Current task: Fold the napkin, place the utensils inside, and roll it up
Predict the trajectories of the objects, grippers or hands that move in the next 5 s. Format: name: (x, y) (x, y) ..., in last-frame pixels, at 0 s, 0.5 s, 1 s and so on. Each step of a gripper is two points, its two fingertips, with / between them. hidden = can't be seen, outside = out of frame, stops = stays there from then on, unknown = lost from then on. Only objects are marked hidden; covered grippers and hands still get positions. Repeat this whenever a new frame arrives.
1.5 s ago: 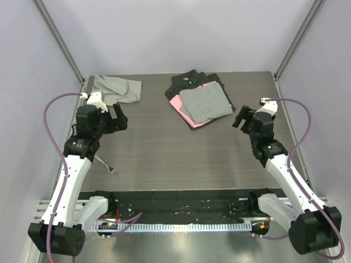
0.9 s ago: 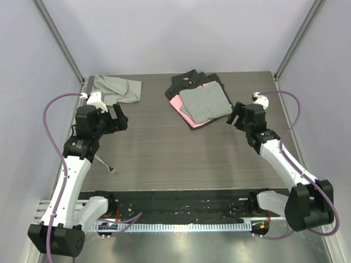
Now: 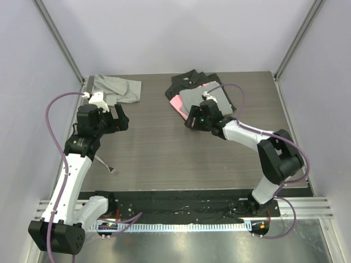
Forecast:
light gray napkin: (116, 89) (116, 89) (116, 89) (116, 89) (116, 89) (116, 89) (116, 89) (116, 89) (116, 90) (139, 110) (166, 135)
stack of gray, pink and black cloths: (200, 99) (202, 98) (203, 96) (209, 93) (214, 90) stops
robot's left gripper: (109, 121)/(128, 118) (109, 121)/(128, 118) (109, 121)/(128, 118) (110, 121)/(129, 119) (115, 117)/(133, 113) (128, 102)/(145, 99) (129, 100)/(144, 99) (126, 100)/(140, 99) (134, 100)/(134, 100) (153, 124)/(153, 124) (178, 157)/(193, 160)
robot's right gripper: (186, 123)/(197, 125) (170, 122)/(180, 123) (179, 117)/(190, 118) (201, 106)/(212, 109) (206, 107)/(217, 109) (205, 109)/(216, 111) (204, 110)/(216, 112) (204, 111)/(215, 113) (204, 111)/(215, 113) (204, 118)/(215, 120) (206, 128)/(218, 131)

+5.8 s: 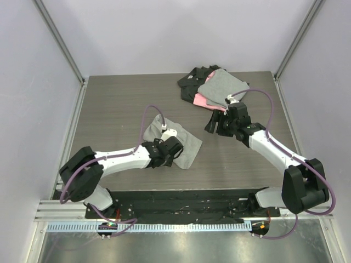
light gray napkin: (173, 141) (173, 141) (173, 141) (173, 141) (173, 141) (173, 139) (172, 137) (169, 127) (162, 106) (172, 106) (168, 86)
robot's left gripper: (158, 156)/(168, 159) (160, 157)/(168, 159) (162, 155)/(167, 156) (162, 156)/(162, 156) (159, 157)/(159, 157) (159, 157)/(159, 157) (150, 147)/(150, 147) (116, 104)/(116, 104) (79, 68)/(79, 68) (104, 60)/(104, 60) (78, 67)/(78, 67)
robot's right gripper: (206, 128)/(217, 131) (206, 129)/(218, 131) (198, 135)/(210, 136) (187, 147)/(196, 146) (182, 150)/(189, 148) (183, 152)/(188, 151) (187, 147)/(188, 147) (206, 108)/(207, 107) (243, 75)/(244, 75) (238, 59)/(238, 59) (274, 52)/(275, 52)

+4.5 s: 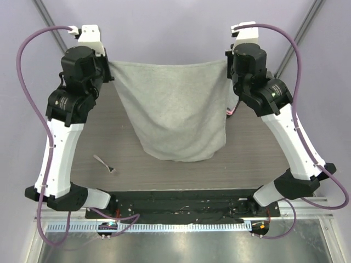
light gray napkin: (174, 107) (167, 84) (166, 107) (159, 128) (148, 130) (149, 129) (149, 129) (151, 129) (155, 130) stops
robot's left gripper: (105, 62)/(105, 62) (77, 68)/(78, 68) (94, 80)/(94, 80) (96, 95)/(96, 95) (90, 96)/(105, 88) (89, 104)/(107, 95) (97, 126)/(114, 118) (98, 129)/(115, 121) (99, 131)/(116, 122) (106, 129)/(123, 123) (105, 128)/(122, 122)
robot's right gripper: (237, 60)/(238, 60) (279, 51)/(279, 51) (267, 47)/(268, 47) (187, 74)/(188, 74) (172, 81)/(186, 75) (161, 105)/(175, 99) (174, 145)/(187, 142) (183, 142)/(197, 139) (190, 138)/(204, 136) (167, 149)/(180, 145) (175, 147)/(189, 144)

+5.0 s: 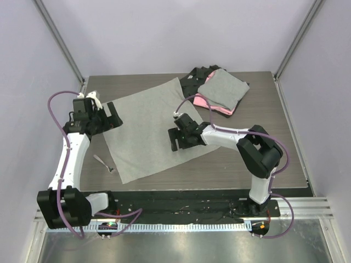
light gray napkin: (155, 130) (161, 130) (166, 130) (166, 130) (166, 130) (166, 130) (166, 130) (166, 130) (165, 132) (163, 134) (163, 134)
robot's left gripper: (105, 128)/(122, 122) (104, 128)/(122, 122) (89, 132)/(107, 123) stops
robot's right gripper: (174, 149)/(187, 145) (187, 144)/(200, 140) (148, 172)/(156, 160) (145, 187)/(150, 175) (143, 187)/(146, 178) (143, 186)/(146, 179) (143, 186)/(147, 180) (144, 183)/(144, 182) (142, 192)/(142, 192) (146, 182)/(146, 182) (152, 159)/(152, 159)

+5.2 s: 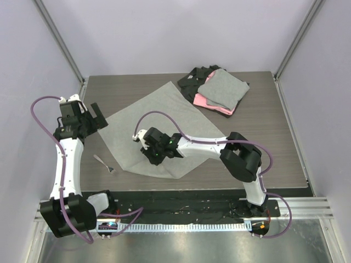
light gray napkin: (163, 134) (163, 134) (163, 133) (165, 128) (167, 122) (168, 119) (169, 117) stops
robot's left gripper: (88, 130)/(106, 121) (88, 131)/(106, 122) (88, 131)/(106, 122) (92, 132)/(109, 123) (94, 133)/(111, 124) (95, 134)/(112, 125) (95, 134)/(112, 125) stops
robot's right gripper: (151, 162)/(153, 160) (154, 164)/(156, 161) (157, 155)/(157, 155) (163, 122)/(163, 122) (168, 104)/(169, 103) (171, 96)/(171, 96) (168, 89)/(168, 88) (169, 87)/(169, 87) (170, 83)/(171, 83) (170, 83)/(170, 83) (167, 85)/(168, 84)

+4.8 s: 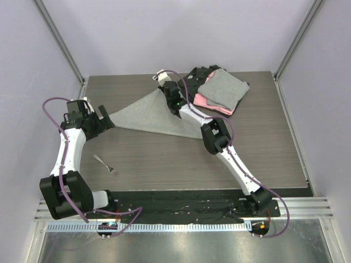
robot's right gripper: (168, 84)/(169, 84) (167, 85)/(168, 85) (166, 86)/(167, 86) (166, 87)/(167, 86) (166, 85)/(167, 85) (168, 83)/(168, 82) (165, 82)/(171, 79) (162, 87)/(174, 79) (159, 93)/(172, 86) (154, 131)/(160, 124) (158, 133)/(161, 127)

